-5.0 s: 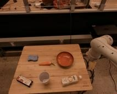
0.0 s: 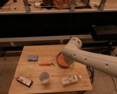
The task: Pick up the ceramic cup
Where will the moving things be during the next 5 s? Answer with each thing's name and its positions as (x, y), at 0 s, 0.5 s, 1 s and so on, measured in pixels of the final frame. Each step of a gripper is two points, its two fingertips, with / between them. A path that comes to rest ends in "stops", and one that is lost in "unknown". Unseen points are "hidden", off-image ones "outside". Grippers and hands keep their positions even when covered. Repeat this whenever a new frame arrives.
robot's right gripper: (71, 68)/(62, 56) (66, 68)/(55, 58) (62, 69)/(52, 58) (60, 69)/(49, 60) (59, 70)/(47, 61) (57, 71)/(45, 63) (57, 71)/(44, 64) (56, 73)/(43, 66) (56, 73)/(43, 67) (56, 74)/(43, 69) (56, 75)/(43, 70)

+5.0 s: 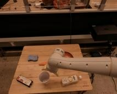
robot's right gripper: (56, 75)/(43, 70) (56, 76)/(42, 71) (56, 76)/(42, 72) (55, 76)/(42, 72) (55, 77)/(42, 72) (55, 77)/(42, 72) (55, 77)/(42, 73) (55, 76)/(41, 75) stops

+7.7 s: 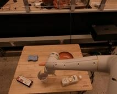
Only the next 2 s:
robot's right gripper: (54, 75)/(41, 74) (53, 75)/(41, 75) (49, 76)/(44, 75) (47, 75)/(47, 75) (48, 73)/(47, 73)

